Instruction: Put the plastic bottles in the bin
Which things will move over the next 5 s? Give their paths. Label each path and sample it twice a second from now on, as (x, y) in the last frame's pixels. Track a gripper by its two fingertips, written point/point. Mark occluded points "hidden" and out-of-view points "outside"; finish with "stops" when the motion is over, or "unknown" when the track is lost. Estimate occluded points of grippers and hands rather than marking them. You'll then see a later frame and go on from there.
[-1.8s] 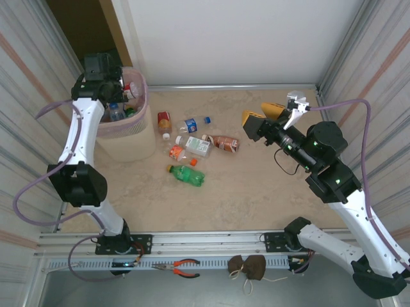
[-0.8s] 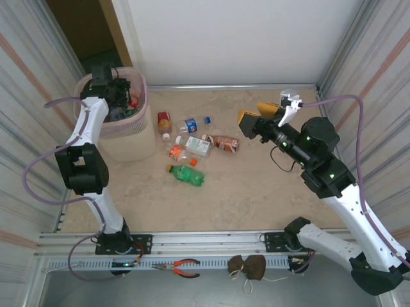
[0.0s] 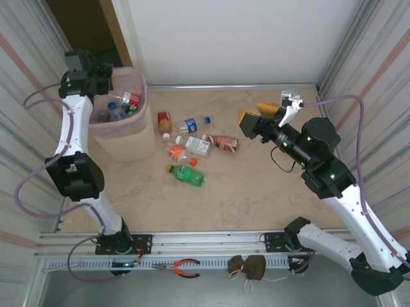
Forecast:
green bottle with yellow cap: (187, 175) (187, 175) (187, 175) (187, 175) (187, 175) (187, 175) (187, 175) (187, 173) (185, 163) (183, 153) (185, 144)
robot's left gripper: (112, 78)/(112, 70) (118, 90)/(119, 83) (116, 88)/(117, 81) (109, 73)/(110, 66) (102, 76)/(108, 69) (113, 105)/(121, 99) (120, 123)/(130, 116) (124, 125)/(133, 118) (124, 125)/(133, 118) (128, 117)/(136, 112) (155, 110)/(162, 109)
robot's right gripper: (242, 111)/(258, 105) (241, 110)/(257, 105) (241, 110)/(257, 105) (238, 110)/(255, 106) (222, 121)/(240, 117) (204, 142)/(219, 134) (190, 179)/(202, 166) (192, 187)/(203, 174) (193, 188)/(201, 178) (190, 177)/(198, 167) (190, 159)/(199, 147)

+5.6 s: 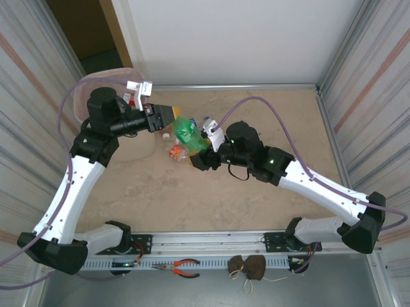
green bottle with yellow cap: (190, 135) (189, 135) (144, 107) (96, 91) (91, 105) (97, 114) (100, 115) (100, 115) hidden hidden hidden
robot's left gripper: (175, 110)/(180, 111) (175, 109)/(178, 110) (130, 81)/(136, 82) (80, 65)/(88, 65) (81, 84)/(88, 83) (92, 103)/(102, 102) (87, 90)/(101, 89) (115, 97)/(127, 95) (131, 113)/(142, 112) (132, 114)/(143, 113) (134, 115)/(144, 114)
robot's right gripper: (190, 154)/(199, 143) (189, 155)/(200, 142) (196, 150)/(212, 134) (198, 149)/(214, 133) (198, 148)/(214, 133) (201, 149)/(217, 135) (204, 146)/(221, 133) (215, 141)/(231, 132) (228, 147)/(240, 135) (228, 152)/(236, 140) (231, 155)/(236, 147)

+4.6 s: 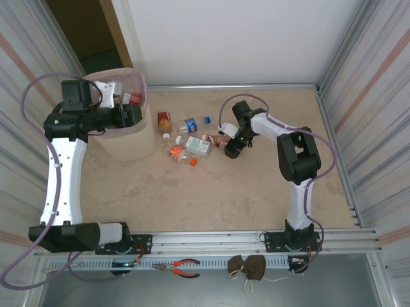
brown coffee bottle: (222, 143) (222, 143) (231, 137) (220, 131) (209, 126) (204, 121) (198, 117) (147, 90) (122, 87) (121, 95) (123, 104)
robot's left gripper: (132, 114)/(143, 113) (135, 114)/(145, 112) (147, 110)/(156, 108) (176, 100)/(184, 99) (189, 100)/(198, 100) (193, 101)/(198, 100) (186, 97)/(191, 96) (121, 68)/(127, 66) (90, 66)/(96, 63) (103, 87)/(109, 84) (102, 93)/(111, 88)
robot's right gripper: (229, 154)/(237, 142) (232, 155)/(236, 147) (238, 152)/(245, 145) (219, 147)/(226, 138) (210, 144)/(216, 134) (209, 142)/(215, 133) (207, 145)/(218, 130) (213, 144)/(226, 128) (213, 146)/(226, 130) stops

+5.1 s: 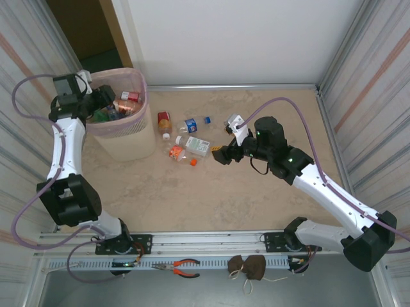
clear bottle with orange label and orange cap: (179, 153) (179, 153) (179, 153) (179, 153) hidden hidden hidden hidden hidden hidden (106, 68)
robot's left gripper: (101, 98)/(111, 93) (97, 98)/(109, 92) (122, 97)/(134, 94) (164, 109)/(177, 111) (179, 145)/(191, 143) (188, 164)/(198, 158) (191, 166)/(198, 160) (190, 167)/(195, 163) (193, 145)/(199, 142) (179, 116)/(186, 115) (117, 97)/(124, 97)
robot's right gripper: (212, 147)/(225, 131) (212, 146)/(225, 130) (213, 142)/(227, 127) (221, 133)/(238, 122) (234, 130)/(252, 122) (240, 132)/(258, 125) (244, 132)/(263, 125) stops

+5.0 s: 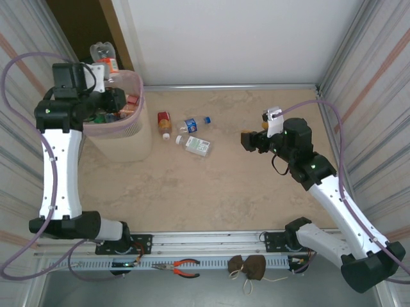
clear bottle with orange label and orange cap: (106, 68) (93, 80) (86, 97) (88, 116) (86, 118) (86, 119) (89, 119) (90, 120) hidden hidden hidden
robot's left gripper: (116, 97)/(124, 97) (95, 109)/(102, 108) (84, 114)/(95, 114) (77, 113)/(94, 112) (79, 102)/(95, 101) (87, 112)/(96, 111) (85, 102)/(97, 100) (99, 102)/(109, 100) (110, 107)/(120, 104) (112, 103)/(123, 100) (114, 101)/(124, 97)
robot's right gripper: (244, 132)/(262, 125) (241, 132)/(259, 125) (237, 131)/(254, 125) (236, 130)/(254, 124) (236, 129)/(253, 122) (235, 127)/(253, 120) (232, 130)/(249, 122) (224, 126)/(240, 119) (202, 143)/(212, 132) (198, 153)/(205, 139) (200, 157)/(205, 146)

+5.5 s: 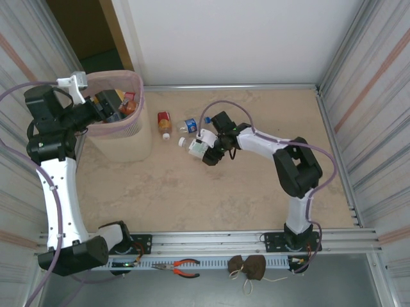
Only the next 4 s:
square clear bottle with white cap: (197, 148) (194, 134) (198, 121) (201, 120) (201, 120) (167, 97) (115, 80) (119, 85) (121, 88)
robot's left gripper: (113, 98)/(122, 94) (136, 97)/(144, 94) (169, 99)/(176, 98) (185, 101)/(190, 101) (185, 100)/(190, 101) (147, 81)/(153, 80) (90, 71)/(96, 66) (94, 77)/(99, 71) (100, 80)/(105, 74)
robot's right gripper: (205, 160)/(210, 148) (202, 149)/(209, 135) (202, 138)/(211, 123) (203, 136)/(213, 121) (203, 136)/(214, 119) (207, 134)/(222, 114) stops

